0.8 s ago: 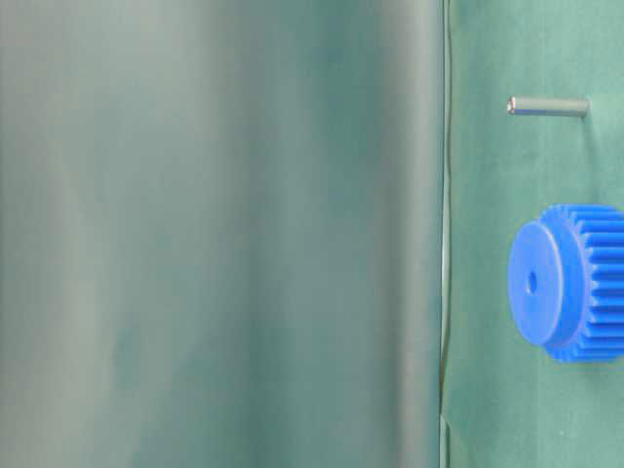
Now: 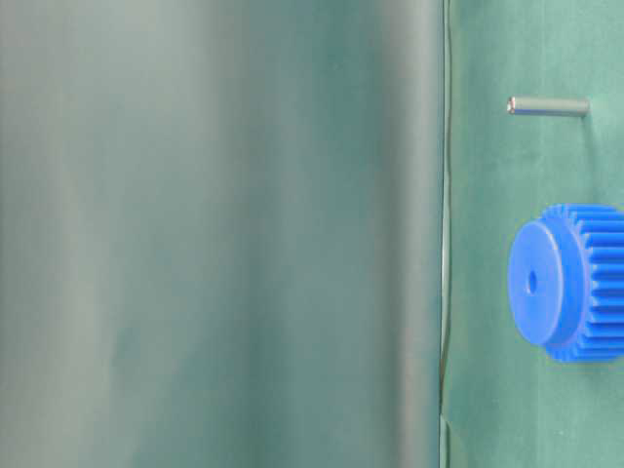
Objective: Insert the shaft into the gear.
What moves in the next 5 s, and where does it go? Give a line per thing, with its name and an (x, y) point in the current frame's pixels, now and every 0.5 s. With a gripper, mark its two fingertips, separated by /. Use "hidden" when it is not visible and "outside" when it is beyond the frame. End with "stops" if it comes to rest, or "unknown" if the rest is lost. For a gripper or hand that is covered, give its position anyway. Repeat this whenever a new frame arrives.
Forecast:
silver metal shaft: (548, 106) (548, 106) (548, 106) (547, 106) (495, 114) (442, 122) (415, 168) (394, 219) (411, 281) (489, 283) (541, 284)
black robot gripper: outside outside outside (521, 107)/(495, 112) (462, 115)/(446, 117) (403, 122)/(398, 121) (376, 168)/(371, 167) (355, 220)/(350, 218) (373, 281)/(367, 280) (453, 285)/(446, 284) (506, 285)/(498, 285)

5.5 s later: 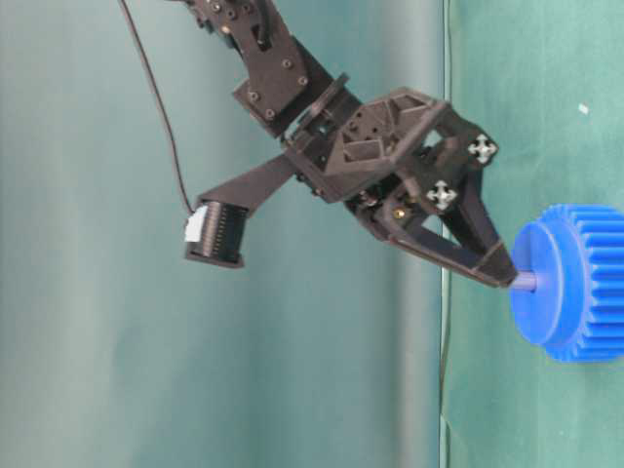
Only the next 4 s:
black robot gripper: (512, 282)/(504, 282) (531, 284)/(523, 284) (540, 286)/(499, 279) (439, 271)/(411, 265) (337, 255)/(321, 251) (245, 166)/(237, 165) (217, 73)/(212, 72) (222, 49)/(217, 49) (220, 50)/(215, 50)

